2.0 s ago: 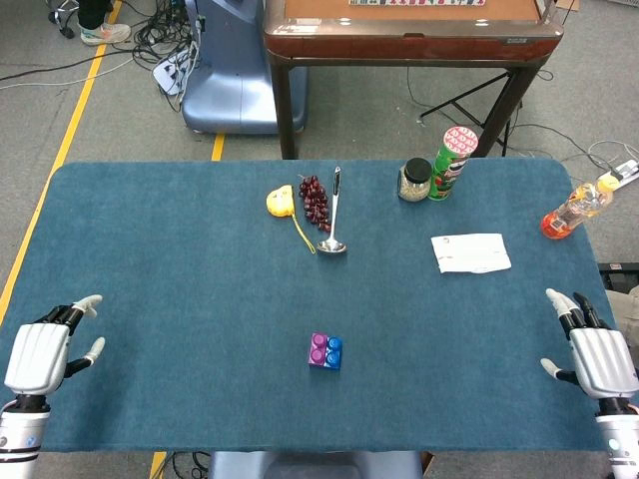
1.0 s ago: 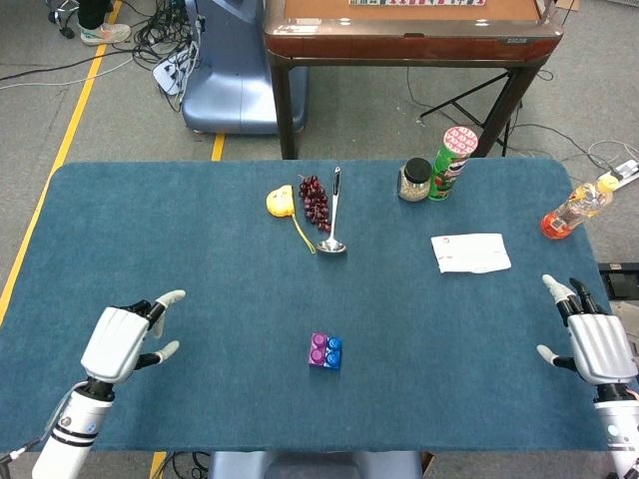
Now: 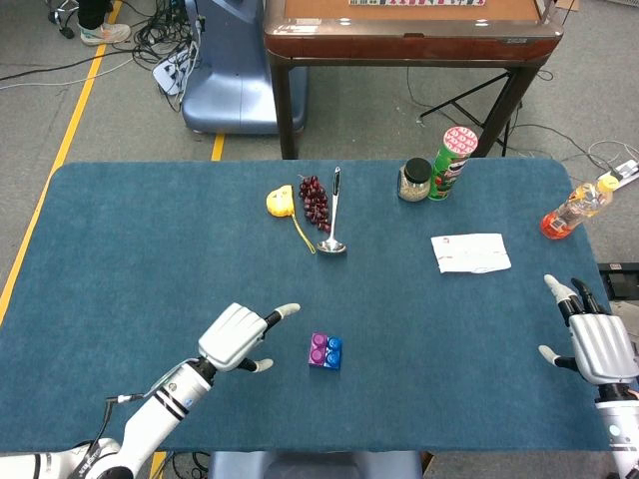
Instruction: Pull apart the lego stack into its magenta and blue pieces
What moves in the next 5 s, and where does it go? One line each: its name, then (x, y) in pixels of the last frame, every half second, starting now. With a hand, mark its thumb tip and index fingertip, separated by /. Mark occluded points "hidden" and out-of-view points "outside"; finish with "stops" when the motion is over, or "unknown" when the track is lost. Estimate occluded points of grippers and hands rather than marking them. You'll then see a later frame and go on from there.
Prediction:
left hand: (271, 362)/(298, 306) (284, 363)/(313, 312) (295, 367)/(324, 322) (308, 370)/(339, 324) (314, 371)/(345, 327) (314, 369)/(343, 327) (313, 368)/(340, 329) (313, 368)/(338, 331) (312, 369)/(335, 334) (312, 371)/(332, 338) (311, 368)/(330, 333)

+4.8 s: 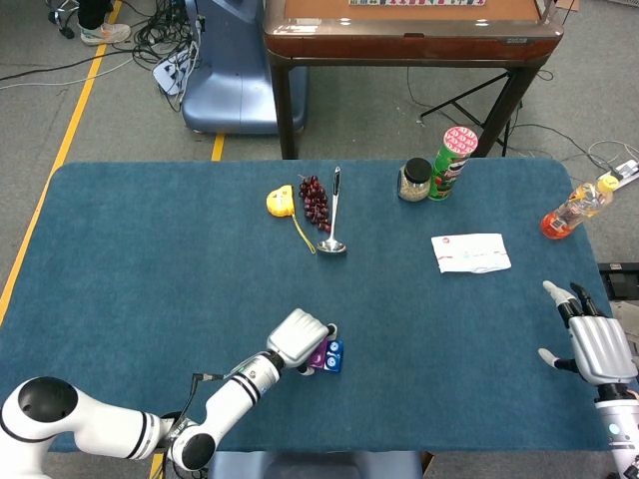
magenta lego brick: (318, 353) (313, 343) (303, 335) (278, 331) (255, 330) (252, 326) (251, 321) (252, 319) (251, 320) (252, 322) (257, 322)
blue lego brick: (326, 355) (323, 345) (313, 336) (288, 331) (265, 330) (262, 327) (261, 323) (262, 322) (261, 323) (262, 325) (267, 326)
left hand: (313, 371)/(332, 337) (309, 362)/(326, 327) (299, 355)/(316, 318) (274, 350)/(290, 314) (252, 348)/(267, 313) (247, 344)/(266, 302) (245, 338)/(267, 289) (245, 336)/(263, 294) (244, 337)/(259, 298) (245, 339)/(258, 303) (250, 340)/(263, 304)
right hand: (540, 350)/(545, 282) (526, 344)/(530, 277) (509, 338)/(510, 273) (499, 336)/(497, 271) (502, 337)/(501, 272) (503, 338)/(502, 273) (503, 339)/(502, 275) (502, 340)/(501, 276) (502, 341)/(501, 278) (501, 342)/(500, 278) (497, 337)/(495, 274)

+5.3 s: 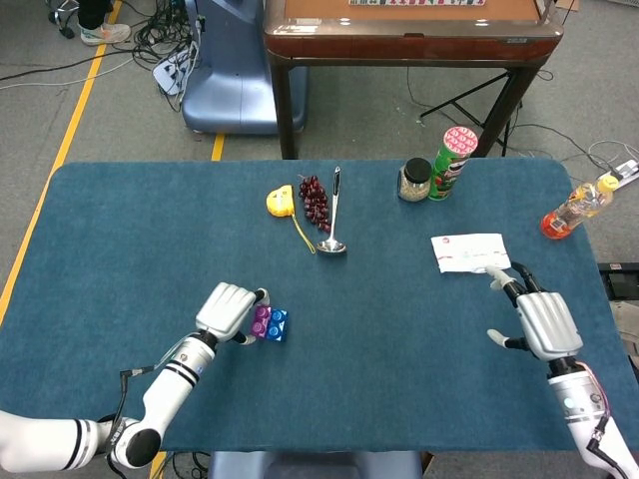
magenta lego brick: (261, 321) (267, 310) (268, 302) (271, 300) (272, 301) (272, 302) (272, 303) (272, 305) (273, 307) stops
blue lego brick: (272, 323) (282, 312) (284, 302) (287, 300) (288, 301) (288, 302) (288, 304) (288, 305) stops
left hand: (254, 339)/(266, 302) (264, 330)/(271, 291) (267, 322)/(271, 282) (270, 320)/(273, 280) (271, 321)/(274, 281) (271, 322)/(274, 282) (271, 324)/(274, 284) (271, 326)/(274, 286) (272, 327)/(276, 288) stops
right hand: (489, 331)/(487, 268) (448, 320)/(442, 257) (400, 314)/(389, 250) (352, 319)/(340, 254) (329, 322)/(320, 252) (313, 327)/(308, 258) (302, 328)/(297, 264) (293, 330)/(287, 275) (291, 329)/(285, 288) stops

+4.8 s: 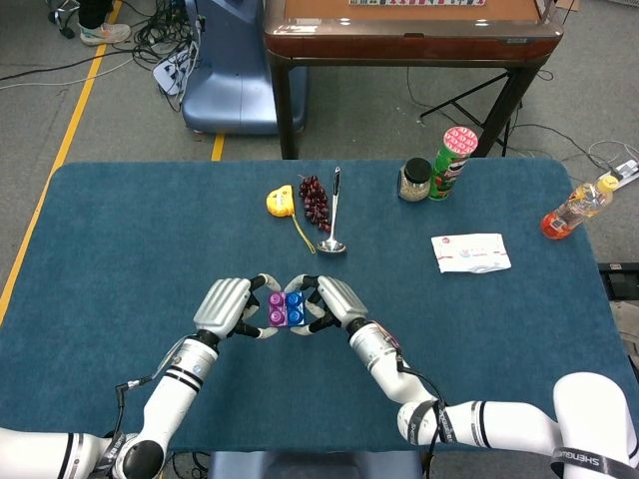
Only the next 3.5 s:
magenta lego brick: (278, 309) (277, 309) (263, 308) (246, 316) (242, 314) (238, 320) stops
blue lego brick: (289, 309) (292, 309) (304, 309) (333, 303) (341, 306) stops
left hand: (276, 330)/(279, 289) (275, 329)/(278, 289) (261, 328)/(263, 289) (243, 336)/(247, 295) (227, 336)/(234, 278) (173, 316)/(174, 254) (114, 316)/(107, 252) (73, 332)/(61, 268)
right hand: (292, 328)/(287, 290) (295, 328)/(290, 291) (310, 327)/(304, 290) (339, 319)/(333, 280) (358, 319)/(348, 266) (413, 315)/(401, 271) (481, 321)/(470, 281) (534, 333)/(526, 290)

